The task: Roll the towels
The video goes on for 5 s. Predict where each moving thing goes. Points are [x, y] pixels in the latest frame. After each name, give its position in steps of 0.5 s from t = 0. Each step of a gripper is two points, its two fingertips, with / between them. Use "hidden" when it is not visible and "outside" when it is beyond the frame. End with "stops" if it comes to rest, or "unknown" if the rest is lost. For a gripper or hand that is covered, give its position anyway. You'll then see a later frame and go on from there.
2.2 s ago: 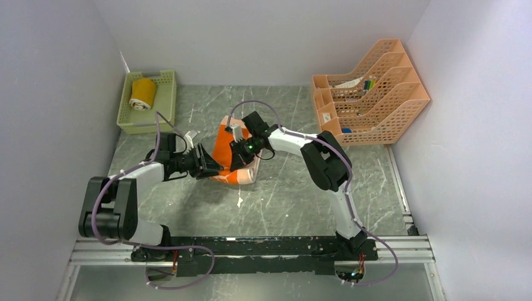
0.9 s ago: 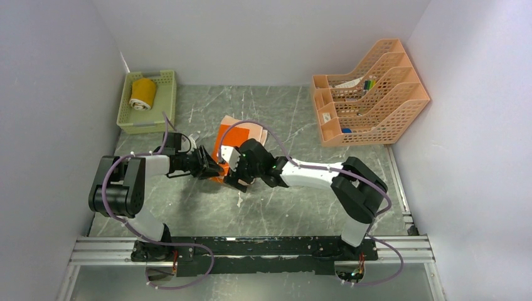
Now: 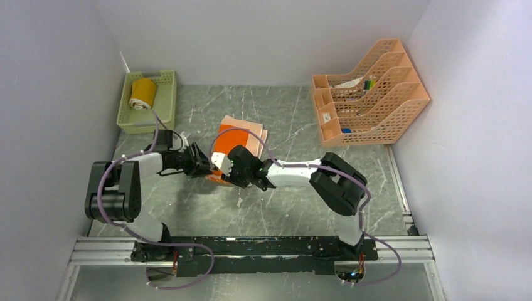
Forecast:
orange and peach towel: [238, 153] [230, 160] [230, 164] [231, 163] [231, 161] [231, 160] [233, 158] [233, 159] [233, 160] [235, 159] [235, 155]
robot's left gripper: [211, 171]/[216, 166] [199, 155]/[205, 151] [207, 165]/[212, 161] [217, 178]/[223, 172] [218, 171]/[224, 166] [219, 169]/[225, 164] [219, 167]/[225, 163] [199, 144]/[204, 139] [202, 156]/[207, 152] [216, 161]/[220, 156] [217, 153]/[221, 148]
robot's right gripper: [234, 181]/[236, 175] [228, 187]/[229, 185] [230, 186]/[231, 186] [228, 183]/[230, 184] [229, 172]/[238, 164] [231, 181]/[238, 164] [226, 189]/[232, 172] [230, 178]/[231, 176] [231, 174]/[232, 173] [233, 170]/[235, 170] [231, 159]/[241, 149]

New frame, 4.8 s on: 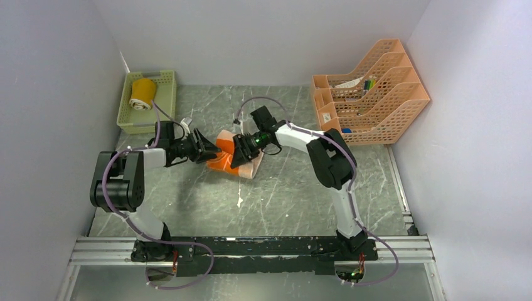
orange and peach towel: [235, 156] [236, 154] [237, 152] [239, 146] [243, 141] [246, 140] [247, 141] [246, 142] [230, 113] [169, 82] [157, 85]
robot's left gripper: [217, 156]/[221, 150] [220, 150]/[224, 145] [222, 140]/[226, 135] [212, 119]/[218, 114] [213, 150]/[222, 142] [226, 151]/[237, 141] [238, 144]/[246, 133] [242, 139]/[246, 134] [234, 115]/[236, 113] [164, 64]/[168, 63] [155, 89]/[157, 88]
robot's right gripper: [232, 167]/[238, 164] [222, 167]/[229, 152] [231, 167]/[238, 153] [238, 149]/[244, 143] [245, 139]/[250, 138] [247, 139]/[251, 140] [248, 140]/[250, 142] [245, 143]/[247, 145] [256, 141]/[261, 142] [268, 152]/[273, 153] [261, 162]/[266, 161]

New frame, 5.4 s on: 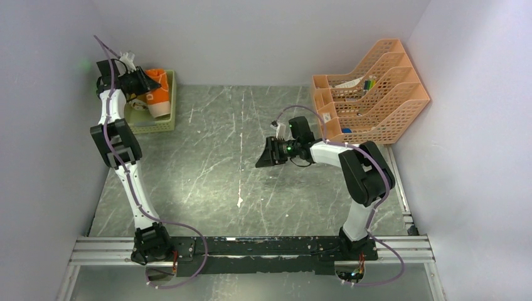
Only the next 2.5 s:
robot's left gripper: [160, 87]/[162, 86] [152, 83]/[165, 79] [153, 80]/[165, 77] [157, 85]/[170, 82] [127, 58]/[148, 54] [155, 96]/[177, 96]
robot's right gripper: [256, 166]/[262, 165] [254, 168]/[260, 167] [255, 169]/[261, 168] [256, 170]/[262, 169] [249, 144]/[262, 137] [270, 115]/[292, 112]

